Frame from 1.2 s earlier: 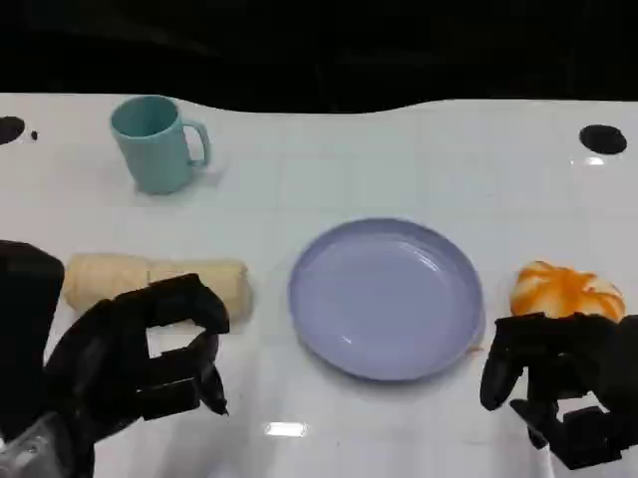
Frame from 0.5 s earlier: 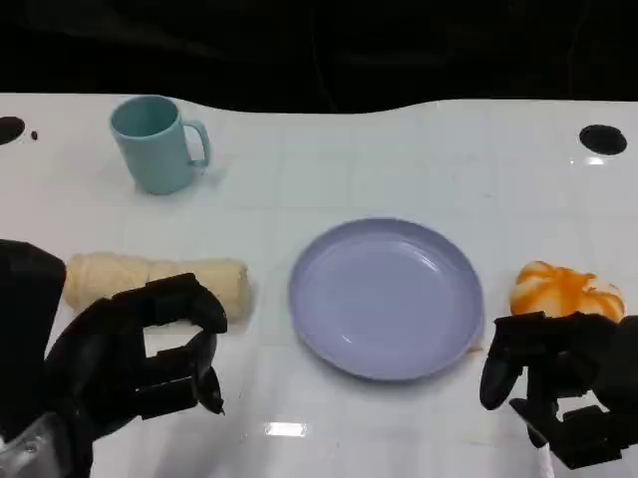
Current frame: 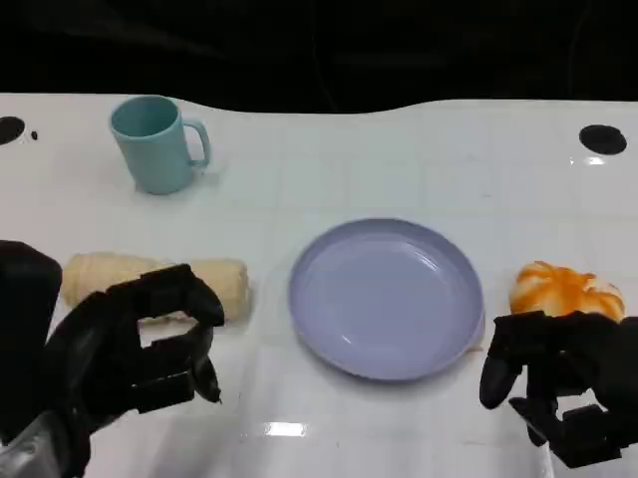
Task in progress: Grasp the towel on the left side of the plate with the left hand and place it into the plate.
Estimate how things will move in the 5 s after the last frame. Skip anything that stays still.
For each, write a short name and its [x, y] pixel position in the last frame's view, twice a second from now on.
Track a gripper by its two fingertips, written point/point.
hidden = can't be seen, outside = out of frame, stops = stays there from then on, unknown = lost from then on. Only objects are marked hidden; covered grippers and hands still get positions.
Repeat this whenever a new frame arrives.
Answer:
rolled beige towel: [157, 288] [157, 288] [157, 288] [156, 286] [149, 289] [158, 286] [229, 266] [349, 276] [352, 286] [354, 295] [354, 295]
left gripper: [204, 329]/[217, 322] [204, 302]/[241, 247] [188, 312]/[225, 241] [173, 318]/[208, 241] [167, 316]/[198, 264] [178, 311]/[210, 262] [244, 296]/[280, 241] [354, 309]/[401, 255] [344, 313]/[408, 231] [335, 311]/[406, 214] [324, 281]/[369, 226]
right gripper: [537, 442]/[488, 405] [532, 443]/[482, 405] [528, 446]/[478, 408] [525, 449]/[474, 411] [524, 451]/[474, 413] [524, 451]/[474, 413] [524, 452]/[473, 414] [523, 454]/[473, 415] [524, 455]/[473, 416] [525, 454]/[474, 415] [527, 449]/[476, 411]

